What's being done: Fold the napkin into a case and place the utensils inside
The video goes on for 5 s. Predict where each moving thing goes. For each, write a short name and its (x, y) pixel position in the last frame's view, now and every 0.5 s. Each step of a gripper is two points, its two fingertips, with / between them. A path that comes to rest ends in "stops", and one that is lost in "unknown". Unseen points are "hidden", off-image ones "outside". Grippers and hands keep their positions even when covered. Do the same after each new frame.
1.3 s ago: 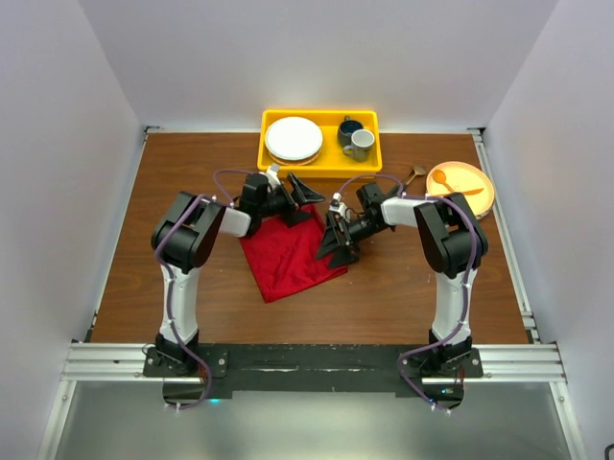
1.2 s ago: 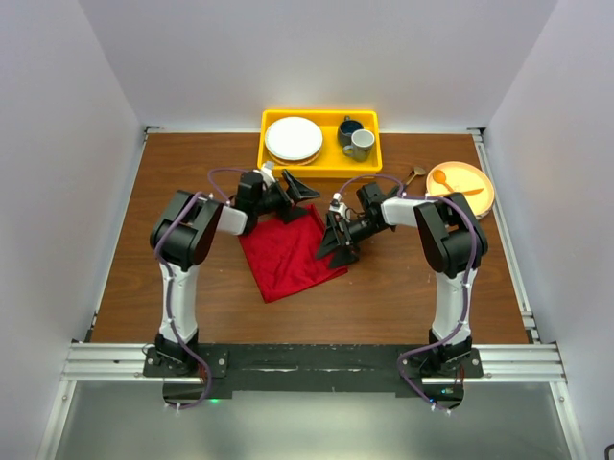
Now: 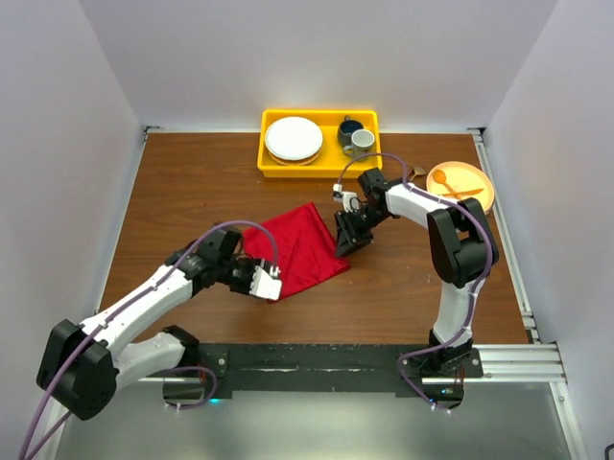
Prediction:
robot's left gripper: (268, 274)/(264, 286) (274, 295)/(268, 305) (274, 295)/(274, 295) (287, 260)/(287, 260) (300, 216)/(300, 216) (304, 209)/(304, 214) (251, 207)/(257, 217) (242, 240)/(250, 244) (257, 210)/(265, 218) (258, 213)/(266, 221) (265, 219)/(271, 225)
robot's right gripper: (336, 256)/(342, 255) (342, 260)/(346, 259) (341, 260)/(346, 260) (337, 252)/(344, 250) (335, 244)/(344, 241) (335, 244)/(343, 242) (339, 258)/(346, 257) (335, 244)/(345, 240) (331, 227)/(340, 223) (336, 237)/(338, 236) (342, 250)/(342, 250)

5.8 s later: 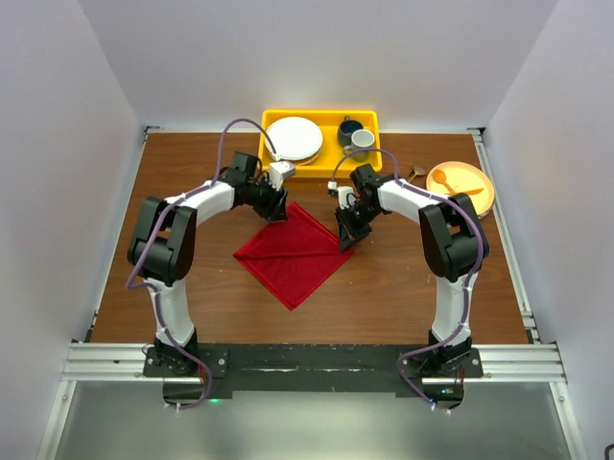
robot's left gripper: (280, 211)/(287, 218) (289, 213)/(292, 216) (292, 212)/(292, 212) (291, 205)/(291, 205) (291, 203)/(291, 203) (291, 203)/(291, 203) (279, 202)/(288, 208) (276, 247)/(286, 250) (279, 251)/(291, 246) (273, 250)/(279, 243) (272, 251)/(279, 244)
robot's right gripper: (341, 250)/(341, 250) (341, 249)/(341, 249) (341, 249)/(341, 249) (338, 249)/(342, 248) (333, 239)/(342, 237) (326, 233)/(332, 232) (326, 248)/(330, 248) (326, 248)/(330, 248) (326, 248)/(329, 249) (325, 248)/(329, 249) (295, 232)/(307, 234)

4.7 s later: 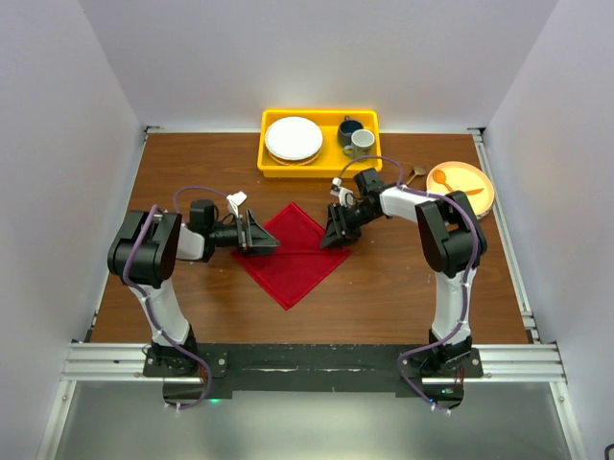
robot's left gripper: (273, 250)/(279, 243) (272, 251)/(279, 244) (272, 251)/(279, 244) (272, 251)/(278, 244) (270, 251)/(278, 246) (260, 253)/(268, 247) (258, 252)/(264, 246) (261, 212)/(268, 216) (269, 223)/(272, 226) (260, 236)/(263, 239) (272, 201)/(279, 211)
robot's right gripper: (321, 247)/(328, 248) (288, 232)/(300, 236) (290, 239)/(303, 249) (312, 243)/(324, 249) (304, 242)/(317, 245) (312, 251)/(323, 254) (316, 262)/(325, 267) (308, 239)/(314, 240) (320, 240)/(326, 240) (323, 253)/(329, 253) (319, 236)/(325, 236)

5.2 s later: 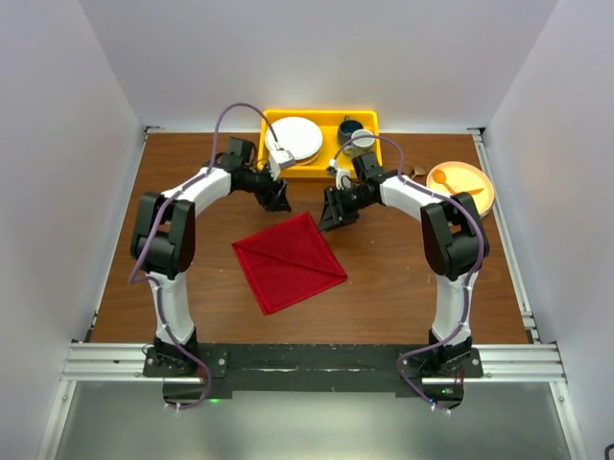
red cloth napkin: (289, 263) (289, 263) (289, 265) (289, 265) (290, 265) (289, 268) (292, 266) (296, 264) (298, 264) (298, 256) (295, 202)
robot's left gripper: (285, 197)/(291, 209) (296, 214)/(297, 219) (298, 221)/(298, 221) (303, 218)/(303, 218) (303, 219)/(303, 219) (262, 211)/(267, 228) (263, 226)/(265, 242) (260, 233)/(260, 244) (260, 243)/(260, 247) (259, 246)/(259, 246) (252, 187)/(252, 187)
robot's right gripper: (319, 229)/(326, 229) (315, 223)/(328, 223) (309, 217)/(322, 216) (308, 219)/(316, 219) (308, 226)/(310, 226) (307, 230)/(307, 230) (304, 225)/(304, 225) (307, 225)/(307, 225) (307, 226)/(307, 226) (307, 222)/(307, 222) (313, 177)/(313, 177)

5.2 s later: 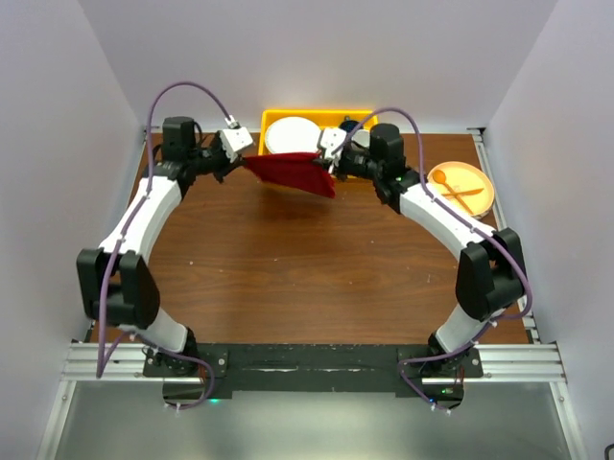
red cloth napkin: (294, 172) (288, 213) (290, 230) (290, 243) (289, 251) stops
robot's left gripper: (243, 160)/(243, 160) (246, 229)/(246, 229) (250, 256)/(250, 256) (252, 275)/(252, 275) (249, 270)/(249, 282) (254, 249)/(256, 271) (296, 238)/(298, 241) (316, 257)/(316, 257) (322, 264)/(322, 264) (316, 256)/(318, 259) (305, 250)/(306, 252)
robot's right gripper: (313, 159)/(313, 159) (312, 227)/(312, 227) (316, 260)/(316, 260) (318, 280)/(318, 280) (329, 292)/(318, 279) (335, 268)/(332, 244) (338, 224)/(353, 222) (329, 222)/(344, 229) (330, 220)/(335, 223) (328, 219)/(328, 219) (320, 214)/(330, 218)

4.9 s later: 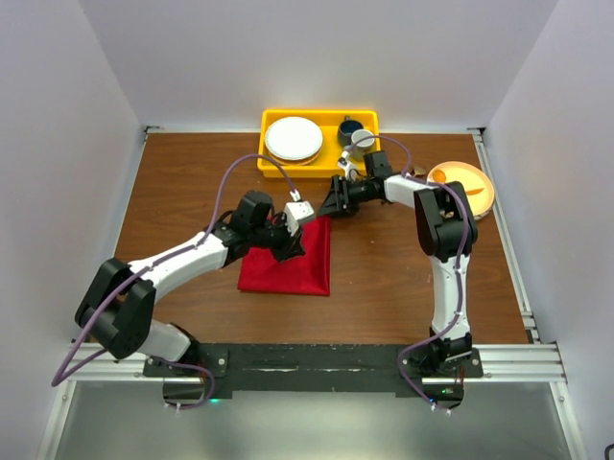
robot's left gripper: (303, 249)/(304, 251) (322, 250)/(322, 250) (328, 239)/(328, 239) stops
robot's right gripper: (319, 215)/(328, 218) (327, 219)/(335, 223) (326, 218)/(332, 221) (328, 219)/(331, 220) (328, 219)/(331, 220) (326, 218)/(331, 220) (327, 220)/(328, 220) (324, 230)/(324, 230) (324, 219)/(324, 219) (326, 221)/(326, 221) (329, 232)/(329, 232)

